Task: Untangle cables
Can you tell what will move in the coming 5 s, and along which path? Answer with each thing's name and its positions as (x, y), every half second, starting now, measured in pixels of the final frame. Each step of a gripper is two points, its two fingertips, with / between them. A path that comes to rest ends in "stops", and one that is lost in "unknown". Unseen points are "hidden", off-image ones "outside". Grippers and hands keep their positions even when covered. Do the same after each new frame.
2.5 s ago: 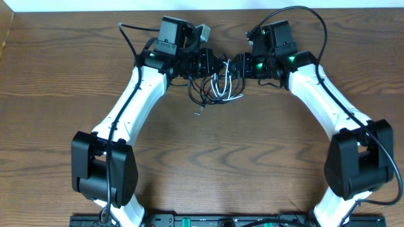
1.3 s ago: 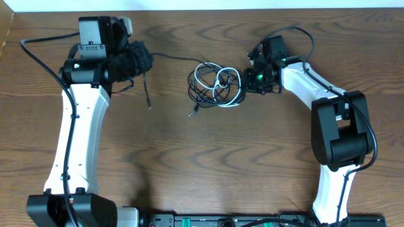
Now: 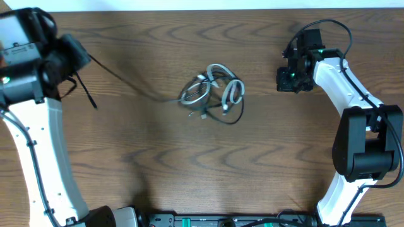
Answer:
white cable: (213, 90) (206, 91) (206, 91) (206, 91) (208, 86) (213, 75) (223, 77) stops
black cable bundle: (196, 94) (198, 97) (198, 97) (198, 97) (200, 92) (206, 82) (208, 84) (205, 88) (205, 88) (207, 88) (209, 88)
robot's left gripper: (79, 55)/(80, 55) (127, 69)/(129, 68) (132, 68)/(133, 68) (135, 69)/(136, 69) (139, 68)/(140, 68) (144, 69)/(147, 67) (155, 73)/(169, 69) (177, 69)/(192, 67) (199, 70)/(213, 68) (205, 77)/(219, 76) (211, 81)/(219, 80)
robot's right gripper: (280, 86)/(280, 86) (257, 87)/(267, 87) (222, 87)/(234, 86) (209, 93)/(223, 93) (215, 91)/(215, 91) (248, 36)/(248, 36) (253, 45)/(254, 45) (245, 54)/(257, 54) (247, 56)/(261, 57) stops

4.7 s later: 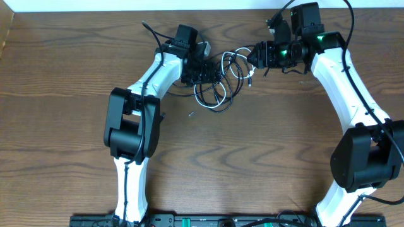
white cable: (225, 78) (225, 79) (224, 75) (224, 77) (221, 85) (217, 87) (222, 90) (254, 90) (265, 86) (253, 75) (238, 92)
black cable bundle: (208, 88) (210, 88) (210, 85) (211, 86) (208, 91) (205, 92) (208, 93) (235, 93) (248, 92) (239, 83) (227, 101)
robot's left gripper: (206, 80)/(218, 79) (218, 81)/(219, 81) (219, 71)/(220, 71) (221, 69)/(222, 68) (219, 70)/(220, 70) (216, 67)/(217, 67) (177, 44)/(178, 44) (138, 51)/(139, 51) (128, 59)/(129, 59) (147, 60)/(150, 59) (162, 62)/(168, 60)
robot's right gripper: (248, 58)/(263, 59) (247, 59)/(262, 59) (242, 59)/(258, 59) (231, 55)/(246, 54) (221, 62)/(234, 63) (228, 77)/(231, 78) (239, 82)/(239, 82) (277, 75)/(277, 75) (274, 70)/(274, 70) (261, 60)/(261, 60) (239, 72)/(240, 71)

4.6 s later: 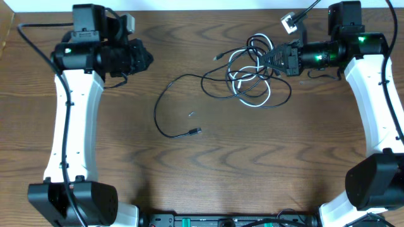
white cable: (251, 72) (235, 97) (235, 97) (235, 98) (235, 98) (236, 98) (234, 98) (231, 98) (230, 98) (229, 99) (223, 96)
black cable bundle: (237, 81) (224, 105) (225, 103) (225, 100) (225, 100) (226, 100) (224, 100) (221, 100) (220, 100) (220, 101) (217, 99)
robot's left gripper: (151, 60)/(154, 58) (163, 62)/(169, 60) (177, 61)/(187, 60) (212, 85)/(224, 85) (210, 96)/(222, 93) (214, 100)/(226, 98) (202, 98)/(215, 97) (197, 98)/(210, 98) (199, 100)/(211, 99) (206, 100)/(207, 100) (214, 77)/(215, 77)
robot's right gripper: (260, 60)/(260, 60) (234, 74)/(241, 70) (249, 65)/(268, 63) (274, 60)/(294, 62) (274, 60)/(294, 62) (274, 60)/(294, 62) (271, 60)/(292, 62) (270, 63)/(292, 65) (265, 62)/(287, 63) (264, 61)/(286, 62) (255, 59)/(275, 58)

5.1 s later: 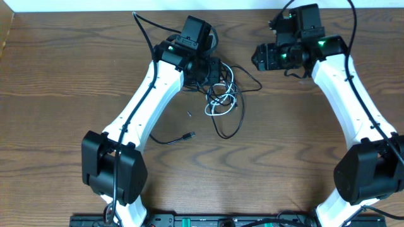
white cable: (222, 95) (223, 96) (223, 96) (223, 96) (230, 88) (254, 85) (280, 86) (308, 100) (304, 95) (319, 85) (319, 88)
black cable bundle: (216, 99) (217, 100) (216, 99) (215, 98) (202, 93) (202, 93) (194, 89) (175, 89) (146, 94) (149, 98) (151, 98)
robot's left gripper: (215, 78)/(216, 77) (216, 78)/(218, 78) (216, 78)/(218, 78) (212, 78)/(213, 77) (175, 77)/(177, 77) (170, 77)/(171, 77) (147, 68)/(148, 68) (122, 47)/(123, 46) (123, 49)/(124, 48) (130, 50)/(131, 49) (144, 50)/(145, 49)
robot's right gripper: (252, 59)/(272, 57) (242, 65)/(259, 63) (229, 76)/(241, 73) (239, 80)/(239, 80) (282, 68)/(282, 68) (322, 73)/(322, 73) (351, 81)/(351, 81) (350, 84)/(350, 84) (339, 78)/(339, 78) (359, 32)/(359, 32) outside

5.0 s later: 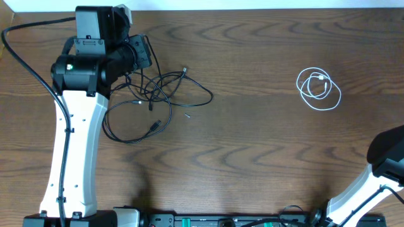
white cable: (319, 88) (319, 88) (319, 88) (319, 88) (319, 89) (330, 92) (345, 82) (348, 51) stops
robot's right gripper: outside (336, 38)/(356, 39) (307, 69)/(322, 70) (291, 87)/(304, 84) (297, 93)/(305, 91) (316, 90)/(316, 90) (367, 49)/(367, 49) outside (382, 25)/(403, 26) (330, 61)/(351, 57) (333, 63)/(346, 60)

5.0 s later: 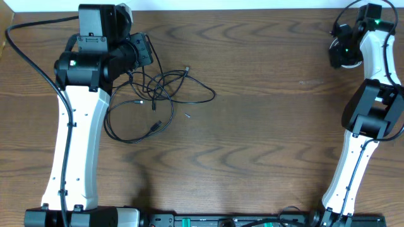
white cable: (347, 51) (377, 57) (388, 59) (389, 59) (389, 59) hidden hidden hidden (389, 59) stops
black cable bundle: (153, 97) (153, 97) (153, 97) (153, 97) (155, 98) (168, 101) (172, 101) (183, 101) (203, 96) (201, 93) (187, 99)
robot's left gripper: (145, 49)/(146, 48) (145, 49)/(146, 48) (145, 49)/(146, 49) (145, 50)/(146, 49) (154, 57)/(156, 57) (183, 67)/(184, 66) (185, 65)/(186, 65) (202, 66)/(203, 65) (236, 59)/(237, 59) (204, 24)/(216, 25) (173, 22)/(187, 22)
robot's right gripper: (333, 63)/(346, 60) (370, 60)/(370, 60) (389, 50)/(395, 52) (387, 35)/outside (344, 23)/(374, 29) (301, 26)/(329, 28) (299, 27)/(328, 27) (298, 29)/(327, 29) (289, 30)/(317, 30) (270, 34)/(297, 31) (237, 48)/(263, 41)

